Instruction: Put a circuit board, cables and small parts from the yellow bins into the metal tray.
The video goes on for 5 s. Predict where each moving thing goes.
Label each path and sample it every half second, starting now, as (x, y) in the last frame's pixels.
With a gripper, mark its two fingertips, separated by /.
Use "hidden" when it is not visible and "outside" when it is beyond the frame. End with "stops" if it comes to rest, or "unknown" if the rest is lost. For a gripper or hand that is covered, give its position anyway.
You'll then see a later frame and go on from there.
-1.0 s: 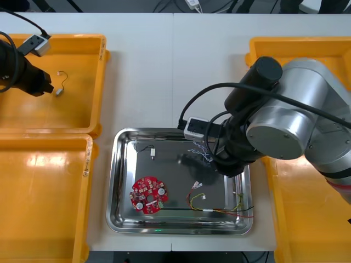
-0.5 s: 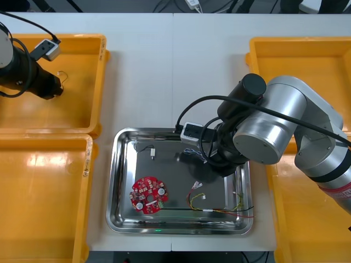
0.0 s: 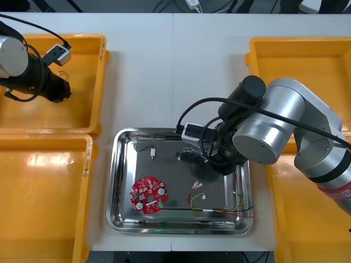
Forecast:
robot's left gripper: (68, 95)/(55, 87) (70, 95)/(56, 88) (65, 93)/(62, 91) (62, 100)/(59, 98) (62, 96)/(59, 94) (68, 90)/(65, 88) (83, 90)/(79, 89) (119, 108)/(115, 108) (138, 129)/(133, 130) (142, 147)/(138, 148) (145, 150)/(141, 151)
robot's right gripper: (212, 154)/(212, 154) (211, 162)/(216, 145) (222, 164)/(226, 147) (234, 131)/(243, 114) (280, 101)/(295, 87) (324, 105)/(346, 98) (339, 116)/outside (336, 125)/outside (333, 128)/outside (340, 127)/outside (341, 129)/outside

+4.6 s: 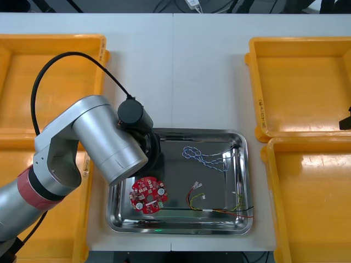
robot's left gripper: (144, 148)/(140, 148) (149, 149)/(139, 150) (154, 147)/(137, 149) (151, 143)/(133, 146) (134, 125)/(116, 128) (103, 115)/(84, 117) (71, 116)/(51, 117) (44, 114)/(25, 112) (20, 129)/outside (10, 130)/outside (16, 130)/outside

